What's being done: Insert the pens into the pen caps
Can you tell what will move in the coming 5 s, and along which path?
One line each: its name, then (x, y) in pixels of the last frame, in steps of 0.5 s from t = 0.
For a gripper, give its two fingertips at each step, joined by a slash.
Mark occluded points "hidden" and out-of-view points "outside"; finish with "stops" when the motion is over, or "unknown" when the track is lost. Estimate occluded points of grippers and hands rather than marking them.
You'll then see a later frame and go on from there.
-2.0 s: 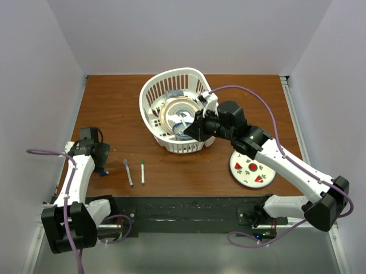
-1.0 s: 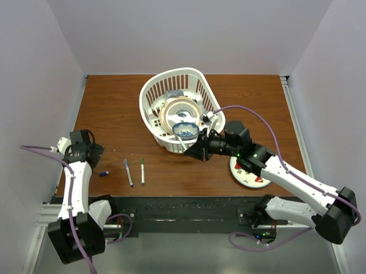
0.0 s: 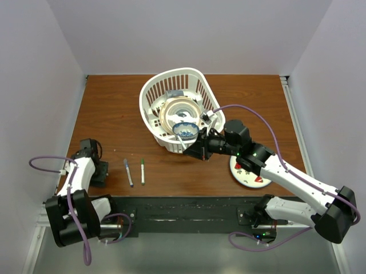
blue pen cap: (104, 174) hidden (120, 136) hidden hidden hidden hidden (173, 179) stops
white pen: (183, 144) (183, 144) (187, 140) (203, 131) (214, 127) (223, 127) (224, 127) (227, 128) (230, 130) stops
robot's left gripper: (103, 185)/(105, 173) (101, 179)/(101, 179) (119, 141)/(119, 141) (159, 155)/(159, 155) (169, 176)/(169, 176) (174, 176)/(175, 177) (168, 173)/(172, 182) (159, 154)/(171, 156) (160, 188)/(169, 179) (167, 183)/(175, 173) (170, 184)/(177, 173)
robot's right gripper: (184, 152)/(184, 152) (185, 152)/(185, 152) (187, 149)/(187, 149) (200, 139)/(201, 139) (210, 135)/(210, 135) (219, 135)/(219, 134) (220, 135)/(220, 135) (223, 136)/(224, 136) (225, 137)/(225, 137) (227, 138)/(227, 138) (227, 139)/(227, 138)

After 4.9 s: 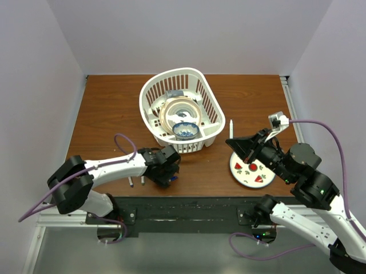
blue pen cap: (173, 179) (173, 179) (173, 177) (174, 177) (174, 177) (174, 177) (173, 176) (174, 164) (177, 142) (181, 123) (186, 129)
white pen: (231, 131) (232, 131) (232, 132) (233, 132) (234, 133) (234, 133) (232, 135) (221, 139) (204, 141) (190, 144) (191, 143)
robot's left gripper: (170, 183)/(177, 173) (167, 183)/(174, 172) (170, 180)/(177, 169) (163, 176)/(168, 165) (169, 182)/(175, 171) (171, 180)/(174, 174) (174, 176)/(175, 174) (165, 164)/(166, 163) (172, 125)/(173, 125) (178, 119)/(179, 120) (183, 124)/(184, 125)
robot's right gripper: (227, 139)/(227, 138) (227, 139)/(228, 139) (227, 139)/(228, 139) (228, 140)/(229, 140) (230, 140)/(230, 140) (230, 140)/(231, 140) (229, 141)/(230, 141) (212, 149)/(212, 148) (192, 155)/(193, 155) (189, 152)/(189, 151) (191, 151)/(191, 151)

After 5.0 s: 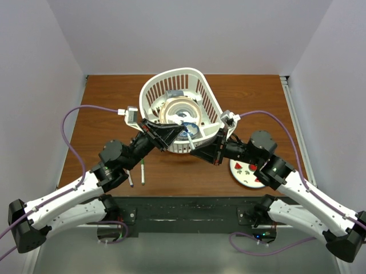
blue pen cap: (186, 129) (186, 129) (185, 130) (185, 130) (185, 130) (186, 130) (188, 134) (192, 138) (193, 142) (194, 138) (192, 127)
white pen: (192, 143) (192, 143) (192, 142) (192, 142) (192, 142) (192, 143) (194, 145) (197, 148) (197, 151) (198, 147) (195, 136)
robot's left gripper: (183, 124)/(184, 125) (183, 125)/(184, 125) (182, 125)/(183, 126) (184, 127)/(184, 128) (181, 125)/(182, 126) (182, 125)/(183, 126) (185, 127)/(186, 127) (192, 136)/(193, 136) (194, 141)/(195, 142) (194, 138)/(195, 139) (200, 140)/(200, 140)
robot's right gripper: (191, 151)/(191, 151) (191, 152)/(191, 151) (192, 151)/(192, 151) (192, 151)/(192, 150) (192, 151)/(192, 151) (192, 151)/(192, 151) (192, 151)/(192, 151) (195, 156)/(196, 155) (199, 157)/(199, 156) (198, 152)/(198, 152) (197, 140)/(197, 140)

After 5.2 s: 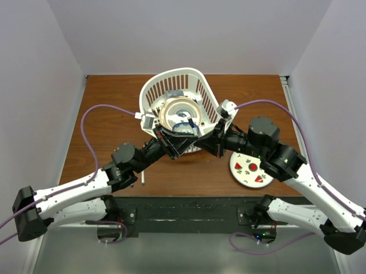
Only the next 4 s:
blue pen cap: (191, 123) (192, 128) (188, 127) (164, 137) (152, 150) hidden hidden (151, 167) (151, 167)
white pen: (194, 132) (194, 138) (190, 137) (167, 148) (154, 166) (153, 175) stops
robot's left gripper: (198, 138)/(199, 139) (197, 141)/(199, 142) (197, 142)/(197, 142) (162, 147)/(163, 147) (153, 172)/(153, 172) (153, 176)/(153, 176) (149, 170)/(163, 169) (146, 136)/(163, 143) (156, 139)/(170, 151)
robot's right gripper: (195, 140)/(196, 139) (194, 146)/(194, 145) (193, 148)/(194, 145) (196, 153)/(204, 140) (203, 153)/(213, 138) (202, 153)/(213, 138) (202, 151)/(214, 137) (205, 150)/(219, 141) (204, 152)/(218, 146)

